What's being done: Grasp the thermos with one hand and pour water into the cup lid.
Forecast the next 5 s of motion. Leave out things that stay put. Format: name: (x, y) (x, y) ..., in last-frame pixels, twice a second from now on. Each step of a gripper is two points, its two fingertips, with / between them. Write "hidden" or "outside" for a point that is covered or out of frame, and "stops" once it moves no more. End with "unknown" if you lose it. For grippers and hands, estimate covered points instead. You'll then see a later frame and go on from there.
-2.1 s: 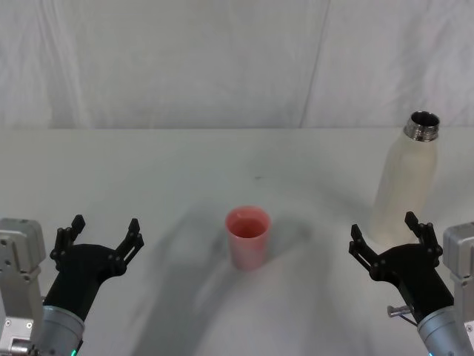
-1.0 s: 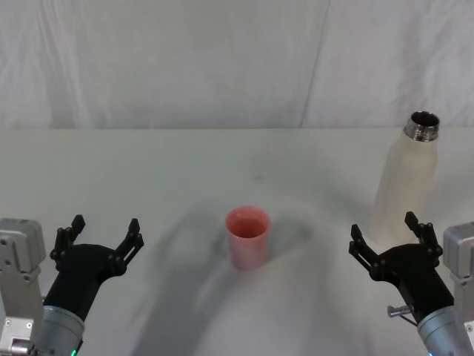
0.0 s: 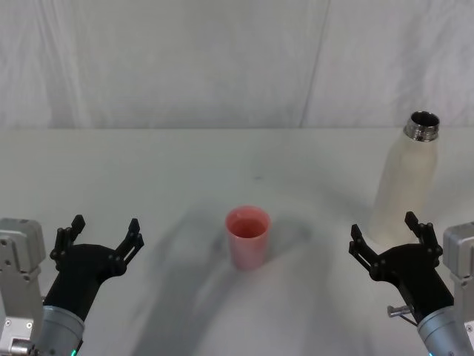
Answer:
cream thermos bottle: (405, 183) (405, 183) (405, 183) (405, 183) (405, 183) (405, 183) (405, 183) (407, 183) (408, 182) (409, 177) (409, 163)
robot's right gripper: (355, 226)/(406, 216) (355, 226)/(406, 216) (365, 222)/(416, 214) (377, 213)/(426, 206) (382, 198)/(430, 194) (383, 191)/(430, 188) (383, 180)/(430, 177) (382, 176)/(428, 173) (383, 176)/(427, 173) (387, 170)/(432, 166) (391, 153)/(437, 145)

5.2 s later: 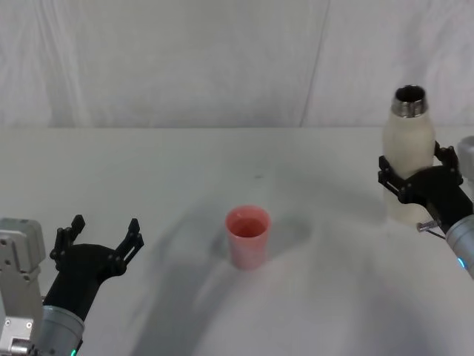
cream thermos bottle: (409, 158) (371, 152) (342, 156) (335, 167) (328, 179) (322, 188) (324, 188) (325, 188) (327, 186) (328, 181) (329, 176)
robot's right gripper: (381, 158)/(427, 143) (346, 162)/(385, 132) (320, 173)/(348, 135) (303, 185)/(324, 145) (297, 200)/(314, 160) (304, 208)/(318, 169) (306, 209)/(319, 171) (308, 209)/(319, 170) (310, 206)/(318, 168) (313, 200)/(319, 162) (313, 196)/(318, 158)

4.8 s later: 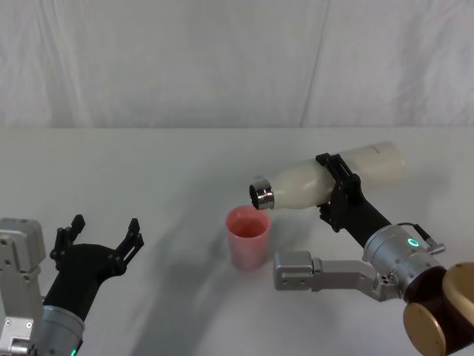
cream thermos bottle: (329, 177) (330, 175) (331, 174) (331, 174) (327, 177) (327, 173) (335, 162) (348, 150) (361, 154) (376, 153) (383, 156)
robot's right gripper: (313, 197)/(319, 159) (313, 196)/(318, 158) (314, 195)/(319, 157) (315, 195)/(320, 157) (310, 196)/(320, 157) (308, 192)/(322, 152) (313, 179)/(336, 140) (324, 165)/(357, 128) (333, 163)/(373, 129) (347, 161)/(392, 134) (356, 165)/(403, 142)

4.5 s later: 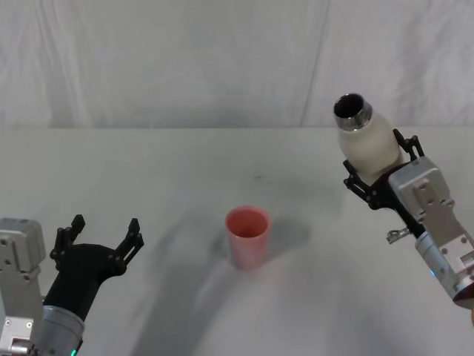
cream thermos bottle: (376, 153) (383, 156) (391, 159) (398, 161) (401, 163) (399, 166) (393, 171) (391, 176) stops
robot's right gripper: (347, 161)/(392, 134) (356, 165)/(403, 142) (364, 163)/(411, 147) (373, 161)/(420, 149) (377, 164)/(422, 154) (370, 166)/(415, 155) (366, 171)/(410, 160) (367, 175)/(410, 166) stops

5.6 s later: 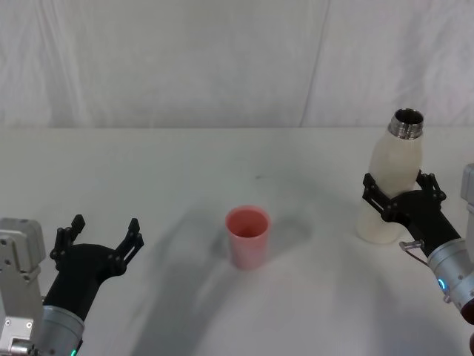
robot's right gripper: (368, 175)/(410, 168) (367, 176)/(411, 168) (367, 175)/(411, 168) (369, 177)/(414, 169) (371, 179)/(416, 171) (373, 185)/(419, 177) (377, 192)/(425, 183) (379, 195)/(427, 184) (375, 210)/(423, 198) (358, 219)/(405, 206) (341, 232)/(386, 218)

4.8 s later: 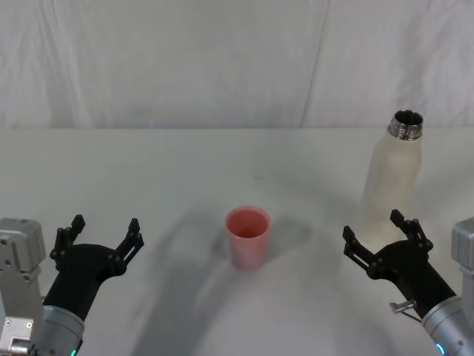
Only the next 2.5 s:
robot's right gripper: (347, 227)/(392, 214) (338, 233)/(383, 219) stops

